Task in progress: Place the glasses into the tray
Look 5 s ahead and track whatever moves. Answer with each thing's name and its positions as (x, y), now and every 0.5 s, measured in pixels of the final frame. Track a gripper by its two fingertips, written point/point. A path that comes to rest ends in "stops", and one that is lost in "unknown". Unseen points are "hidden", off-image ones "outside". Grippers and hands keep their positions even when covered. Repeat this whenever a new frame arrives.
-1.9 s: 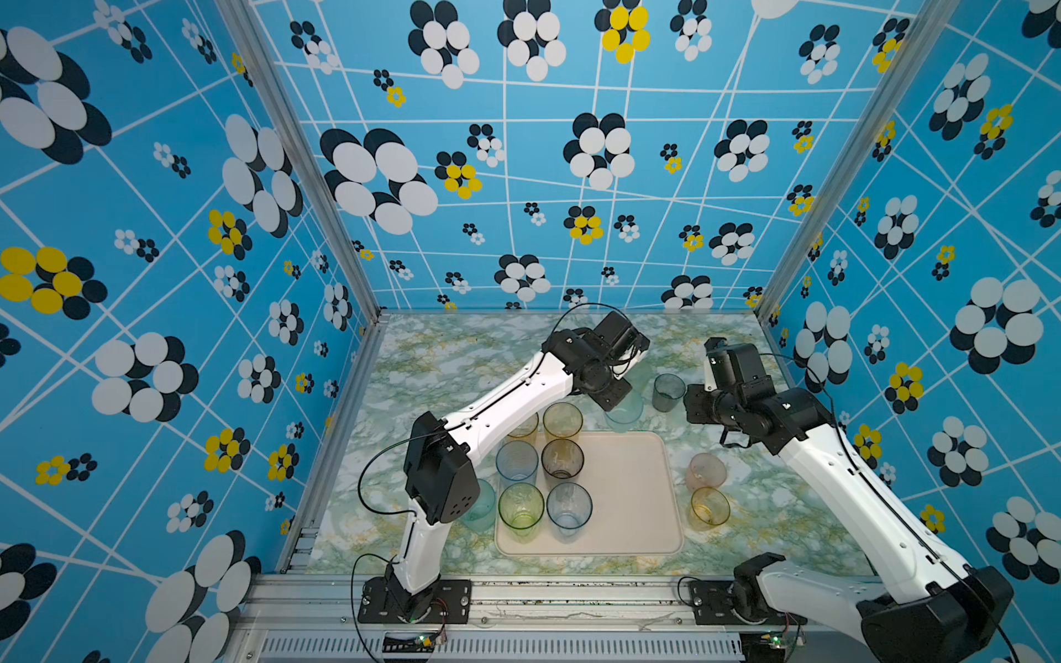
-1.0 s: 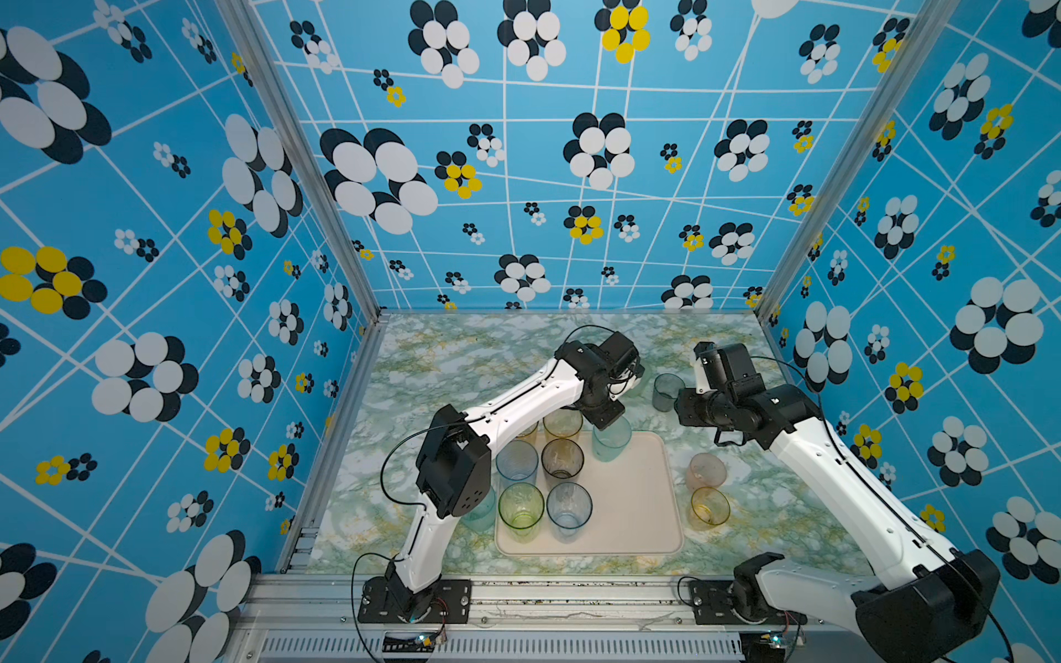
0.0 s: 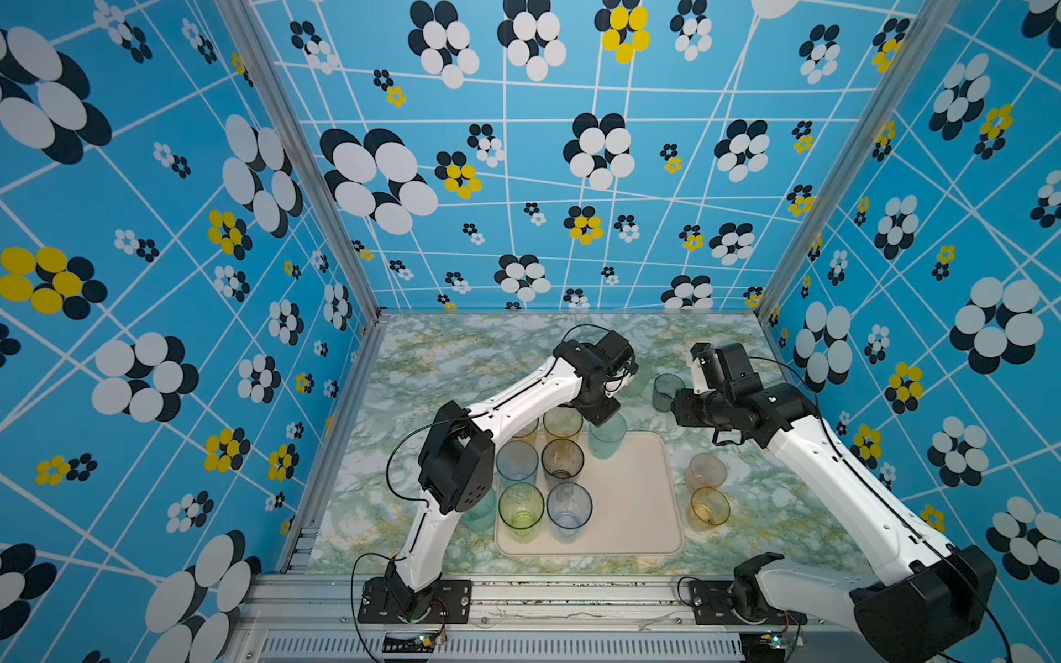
teal glass: (476, 504) (476, 504) (476, 504) (476, 504) (476, 504) (476, 504) (476, 504) (476, 504) (470, 493) (457, 465) (462, 423)
robot's left gripper: (596, 411)/(596, 411) (593, 408)/(596, 411) (592, 406)/(598, 412) (576, 373)/(581, 378) (478, 413)/(484, 415) (463, 483)/(468, 483) (455, 497)/(461, 496) (454, 504)/(460, 503) (458, 502)/(459, 502) (453, 494)/(454, 493) (426, 428)/(426, 428)
robot's right gripper: (672, 407)/(690, 407) (670, 407)/(688, 407) (670, 407)/(688, 408) (669, 408)/(688, 408) (657, 407)/(675, 407) stops

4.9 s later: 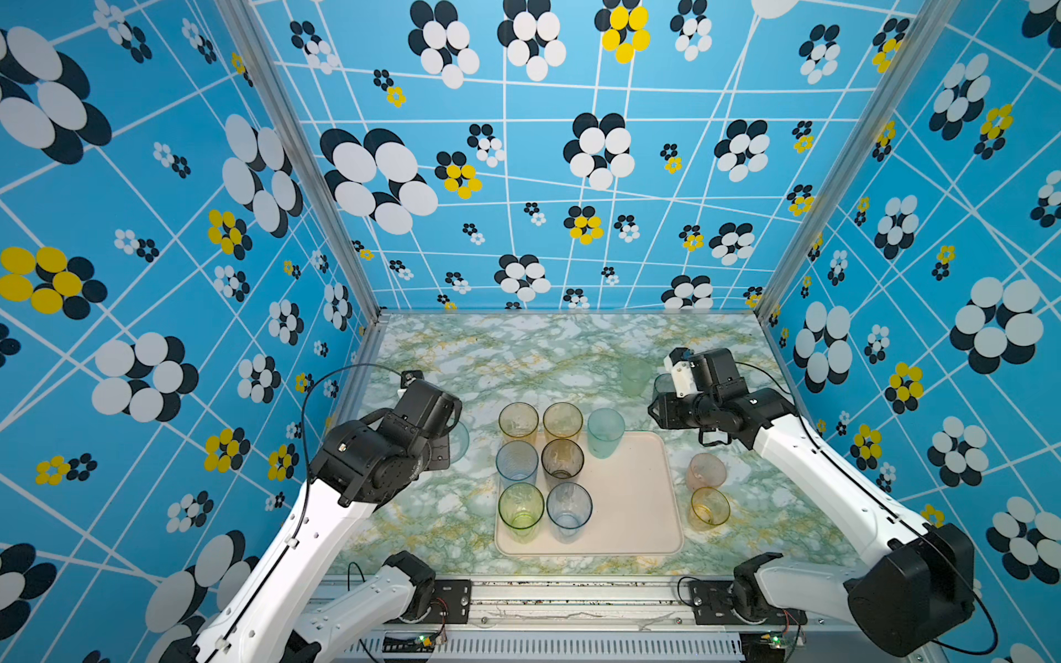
teal glass: (446, 443) (541, 361) (636, 384) (653, 416) (648, 428) (646, 434) stops
robot's left gripper: (426, 444)/(427, 444) (530, 348)/(530, 348) (645, 356)/(646, 356) (641, 395)/(641, 395) (639, 408)/(640, 409) (637, 412)/(638, 413) (639, 411)/(641, 415) (641, 403)/(645, 409) (628, 360)/(632, 364) (495, 345)/(500, 346) (481, 379)/(486, 379)
robot's right gripper: (649, 410)/(666, 410) (681, 405)/(700, 406) (702, 404)/(722, 407) (703, 404)/(723, 407) (700, 405)/(719, 408) (697, 406)/(716, 409) (695, 406)/(714, 410) (694, 408)/(713, 411) (694, 408)/(713, 411) (682, 369)/(697, 371) (658, 347)/(668, 349)

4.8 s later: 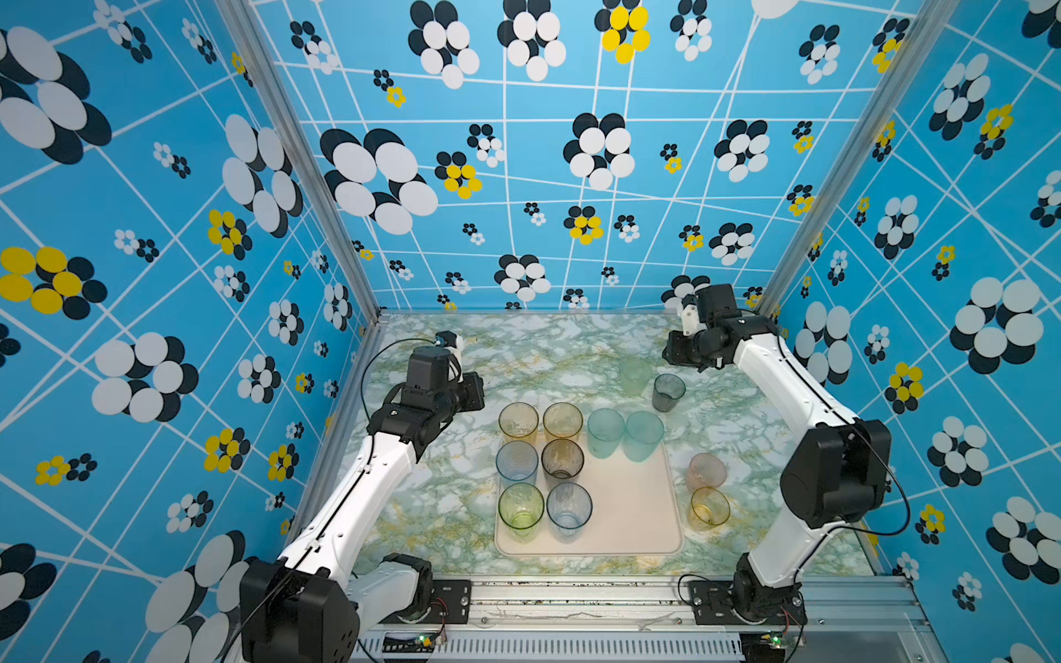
small pale green glass: (633, 376) (633, 376) (633, 376) (633, 376) (633, 376) (632, 375) (639, 391) (634, 445) (625, 487) (607, 479) (602, 471)
robot's right gripper: (663, 354)/(675, 356) (653, 351)/(662, 351) (645, 364)/(655, 363) (641, 368)/(649, 367) (642, 368)/(648, 368) (646, 369)/(647, 369) (669, 345)/(671, 345) (659, 420)/(661, 419) (638, 481)/(639, 480) (618, 475)/(620, 475) (615, 465)/(617, 465)

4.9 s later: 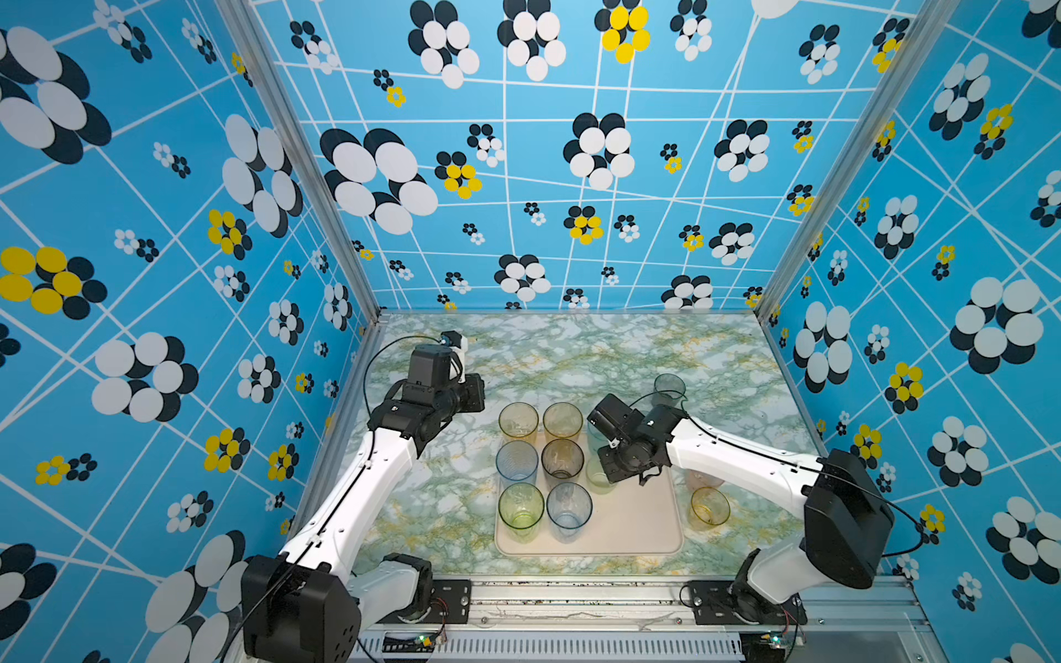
robot's right gripper: (616, 466)/(617, 466) (615, 465)/(617, 464) (611, 465)/(617, 463) (611, 462)/(618, 460) (625, 450)/(634, 447) (691, 409)/(701, 409) (687, 392)/(696, 394) (681, 380)/(689, 382) (684, 385)/(692, 387) (681, 389)/(686, 390) (682, 390)/(684, 390)

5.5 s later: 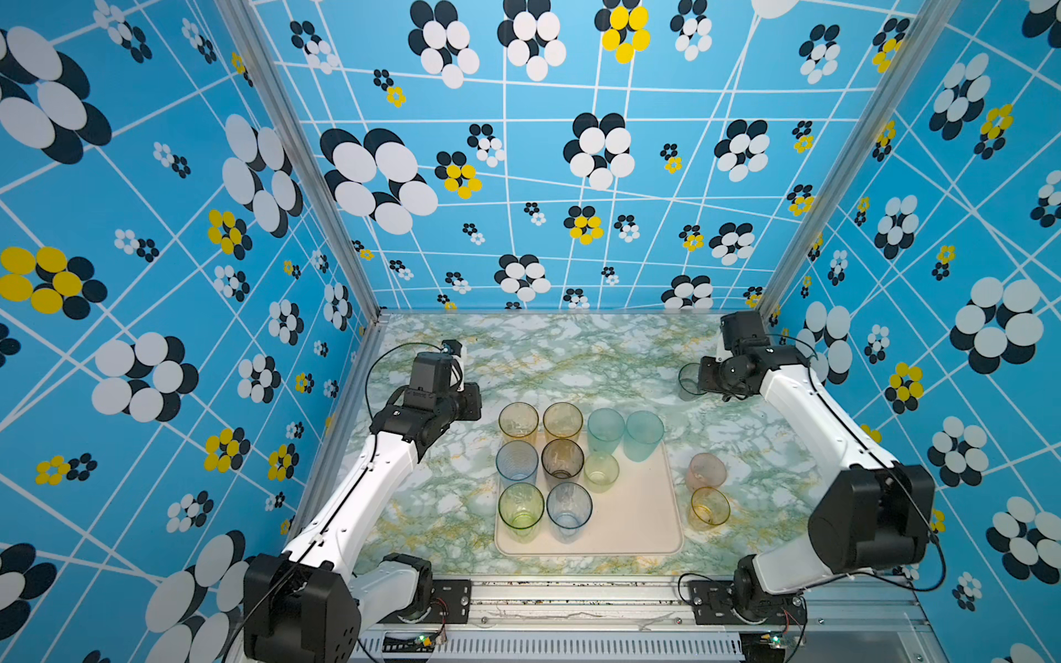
small dark grey glass: (693, 381) (700, 418) (667, 459) (653, 474) (647, 473) stops
robot's right gripper: (710, 381)/(711, 381) (729, 413)/(730, 413) (681, 455)/(682, 455) (667, 468)/(668, 468) (663, 467)/(664, 467) (659, 463)/(660, 463) (655, 467)/(657, 467) (654, 469)/(656, 468) (653, 466)/(658, 466) (652, 467)/(660, 466) (661, 464)/(669, 463)

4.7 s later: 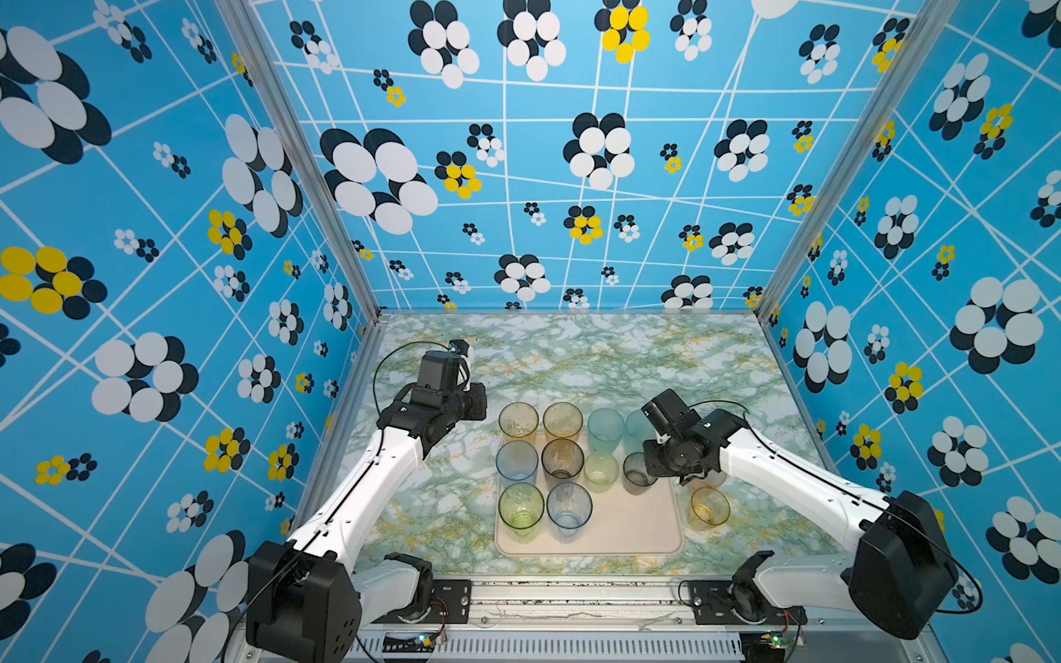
small pink glass: (706, 472) (706, 472) (706, 472) (706, 472) (705, 471) (703, 469) (709, 458) (705, 450) (683, 456) (661, 462) (634, 487)
robot's right gripper: (652, 465)/(661, 465) (679, 457)/(688, 457) (719, 462)/(730, 465) (721, 474)/(731, 477) (718, 474)/(726, 477) (719, 473)/(720, 474) (726, 459)/(727, 459) (737, 439)/(738, 439) (731, 441)/(732, 441) (679, 457)/(681, 457) (645, 481)/(646, 481)

